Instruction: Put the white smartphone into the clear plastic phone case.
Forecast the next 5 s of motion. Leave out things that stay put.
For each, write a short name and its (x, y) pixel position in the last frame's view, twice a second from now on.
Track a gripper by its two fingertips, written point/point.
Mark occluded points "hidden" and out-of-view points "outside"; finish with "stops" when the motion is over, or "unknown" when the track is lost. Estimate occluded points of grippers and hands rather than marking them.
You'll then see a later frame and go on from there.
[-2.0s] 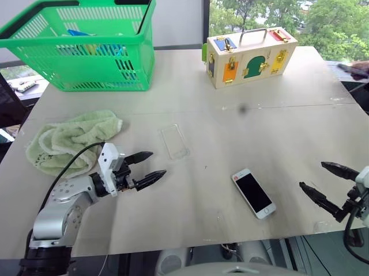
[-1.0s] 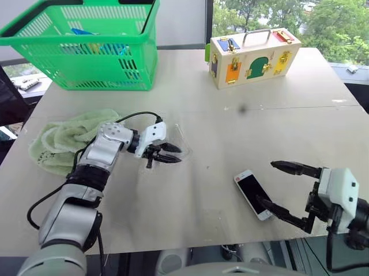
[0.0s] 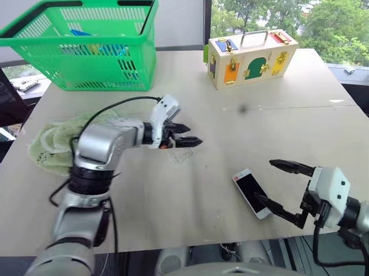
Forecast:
clear plastic phone case: (178, 147) (182, 144) (200, 135) (207, 133) (209, 134) (207, 135) (204, 134) (202, 141) (199, 153) (203, 157) (206, 160)
left gripper: (191, 129)/(203, 141) (190, 157)/(195, 167) (216, 137)/(218, 142) (219, 126)/(220, 133) (209, 122)/(209, 138) (209, 136)/(208, 147) (209, 140)/(209, 142) (207, 147)/(207, 149) (205, 161)/(206, 163) (206, 162)/(205, 172) (205, 161)/(203, 181)
right gripper: (269, 162)/(254, 194) (273, 164)/(257, 195) (275, 164)/(258, 195) (276, 163)/(260, 195) (281, 160)/(261, 190) (288, 153)/(264, 180) (292, 149)/(266, 174) (308, 117)/(297, 145) (287, 112)/(281, 140) (278, 135)/(266, 159) (272, 159)/(255, 178)

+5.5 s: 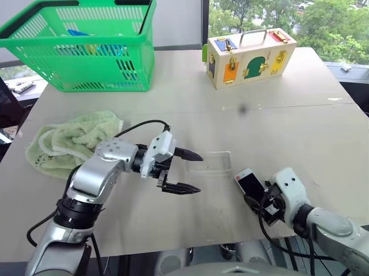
clear plastic phone case: (209, 162) (209, 162) (209, 162) (211, 162) (212, 162) (208, 162) (224, 164) (236, 162) (233, 162) (236, 163) (237, 164)
white smartphone: (256, 193) (261, 173) (267, 149) (231, 148) (231, 157) (260, 159) (273, 161) (272, 158) (253, 148) (243, 156) (242, 160)
left gripper: (204, 160)/(201, 190) (199, 157)/(199, 187) (195, 154)/(200, 182) (186, 151)/(194, 178) (186, 154)/(193, 179) (206, 169)/(206, 179) (225, 173)/(225, 175) (236, 167)/(238, 172) (207, 148)/(216, 172) (190, 153)/(198, 179) (187, 154)/(195, 181)
right gripper: (266, 183)/(244, 197) (267, 163)/(252, 180) (268, 138)/(262, 159) (230, 136)/(228, 158) (231, 145)/(228, 167) (259, 148)/(256, 171) (273, 150)/(267, 174) (271, 147)/(266, 170) (251, 136)/(249, 158) (242, 144)/(242, 166) (241, 149)/(241, 170)

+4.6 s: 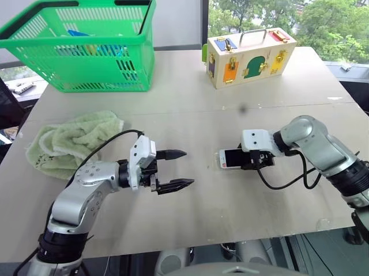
white smartphone: (242, 158) (242, 161) (243, 164) (240, 158) (237, 151) (242, 168) (245, 162) (242, 166) (244, 169) (242, 168) (241, 168)
left gripper: (187, 154)/(194, 181) (187, 155)/(195, 182) (190, 158)/(197, 185) (192, 158)/(200, 185) (195, 159)/(204, 185) (195, 158)/(203, 184) (196, 158)/(204, 183) (196, 159)/(205, 185) (197, 156)/(205, 182) (198, 158)/(206, 183) (194, 158)/(203, 183)
right gripper: (240, 146)/(240, 168) (241, 150)/(242, 171) (242, 153)/(243, 174) (239, 146)/(239, 168) (235, 139)/(235, 162) (242, 156)/(239, 178) (244, 150)/(243, 172) (242, 154)/(241, 175) (242, 158)/(242, 179) (238, 154)/(239, 183) (236, 149)/(236, 156)

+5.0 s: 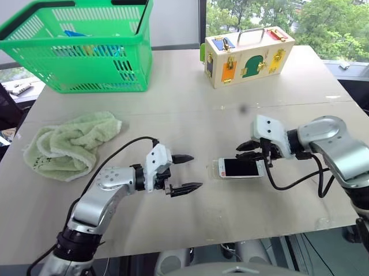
left gripper: (194, 158)/(203, 183) (192, 157)/(201, 183) (191, 156)/(200, 182) (191, 157)/(200, 183) (191, 157)/(200, 183) (190, 158)/(199, 184) (189, 160)/(198, 186) (189, 161)/(198, 186) (191, 160)/(199, 186) (194, 163)/(201, 185) (201, 171)/(204, 183)
right gripper: (236, 149)/(236, 156) (225, 151)/(225, 154) (221, 155)/(221, 158) (222, 162)/(222, 164) (222, 170)/(222, 173) (223, 164)/(223, 167) (228, 153)/(228, 156) (226, 157)/(226, 159) (223, 164)/(223, 167) (229, 168)/(229, 171) (249, 172)/(249, 175)

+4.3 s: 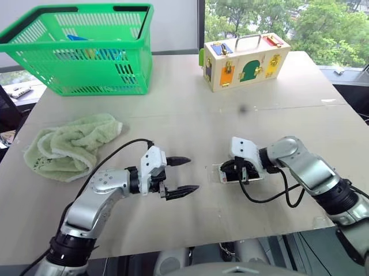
clear plastic phone case: (235, 173) (236, 174) (237, 174) (234, 170) (231, 161) (228, 152) (226, 153) (226, 155) (227, 155) (225, 157) (219, 159)
white smartphone: (242, 172) (243, 173) (244, 173) (239, 169) (233, 160) (228, 152) (226, 152) (227, 154) (227, 154) (226, 155) (219, 159)
left gripper: (191, 160)/(199, 186) (198, 168)/(203, 184) (205, 175)/(206, 182) (210, 172)/(210, 175) (208, 164)/(208, 166) (205, 155)/(205, 156) (205, 158)/(205, 160) (201, 157)/(201, 159) (204, 155)/(204, 157) (204, 151)/(204, 154) (204, 151)/(204, 154)
right gripper: (220, 167)/(221, 170) (241, 171)/(241, 173) (262, 175)/(262, 177) (261, 171)/(261, 174) (255, 163)/(255, 165) (248, 155)/(248, 157) (246, 152)/(246, 154) (253, 148)/(253, 150) (248, 146)/(248, 148) (247, 145)/(247, 147) (236, 144)/(236, 146)

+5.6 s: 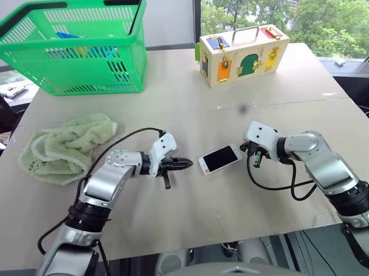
left gripper: (193, 162)/(193, 164) (202, 154)/(202, 156) (205, 147)/(205, 149) (216, 156)/(216, 158) (214, 156)/(214, 158) (214, 159)/(214, 161) (216, 157)/(216, 160) stops
right gripper: (240, 147)/(240, 149) (244, 149)/(244, 151) (251, 144)/(251, 147) (240, 155)/(240, 158) (239, 158)/(239, 160) (234, 162)/(234, 164) (238, 154)/(238, 156) (239, 150)/(240, 152) (234, 150)/(235, 152) (230, 150)/(230, 152) (228, 150)/(229, 152)

